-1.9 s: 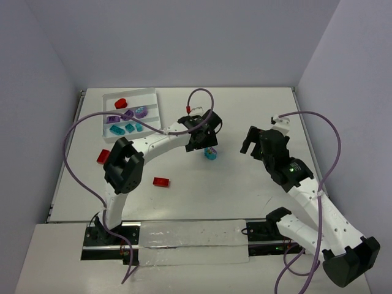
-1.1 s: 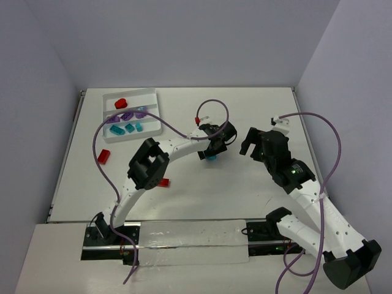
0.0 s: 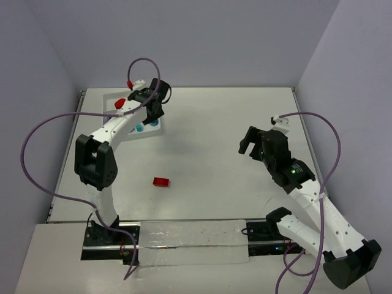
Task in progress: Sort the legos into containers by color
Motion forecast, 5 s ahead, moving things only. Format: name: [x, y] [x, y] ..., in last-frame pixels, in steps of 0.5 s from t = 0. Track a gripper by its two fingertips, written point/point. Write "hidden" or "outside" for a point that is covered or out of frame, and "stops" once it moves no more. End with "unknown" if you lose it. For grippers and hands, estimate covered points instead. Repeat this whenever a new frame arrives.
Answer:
robot's left gripper: [147, 121]/[155, 116] [144, 121]/[151, 117] [142, 124]/[153, 119] [131, 124]/[146, 115] [84, 158]/[95, 143] [91, 160]/[104, 146] [109, 158]/[123, 146] [109, 154]/[125, 144] [95, 154]/[109, 140] [102, 159]/[115, 145] [104, 162]/[116, 149]
robot's right gripper: [242, 142]/[263, 148] [241, 142]/[262, 148] [240, 142]/[262, 148] [240, 141]/[261, 147] [236, 139]/[257, 145] stops

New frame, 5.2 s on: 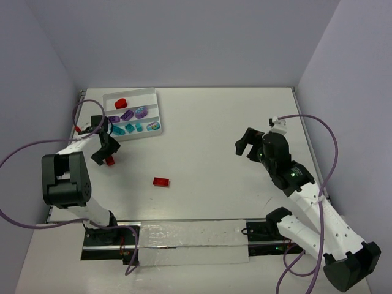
red rectangular lego brick: [109, 159] [109, 158] [106, 102] [120, 99] [134, 101] stops
red rectangular lego brick: [161, 182] [161, 182] [161, 182] [161, 182] [161, 182] [161, 182] [161, 182] [161, 182] [161, 182] [161, 182] [159, 169]
robot's left gripper: [104, 162]/[115, 152] [107, 161]/[111, 157] [102, 101]/[106, 97] [117, 103]/[121, 100] [131, 102]/[135, 99] [128, 101]/[139, 93] [138, 111]/[152, 106] [150, 176]/[164, 166] [157, 188]/[168, 176] [160, 187]/[169, 177] [161, 181]/[166, 177]

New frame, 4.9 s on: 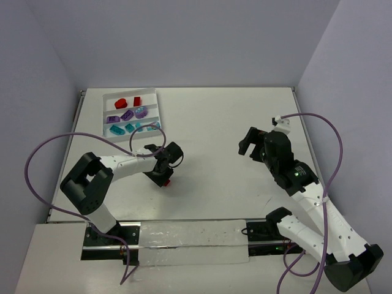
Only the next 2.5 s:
red rectangular lego brick: [163, 181] [150, 136] [143, 108] [143, 100] [146, 99] [148, 100]
robot's left gripper: [162, 184]/[166, 179] [153, 144]/[158, 139] [143, 107]/[148, 104] [142, 100]/[147, 97] [144, 98]/[149, 96] [142, 98]/[153, 93]

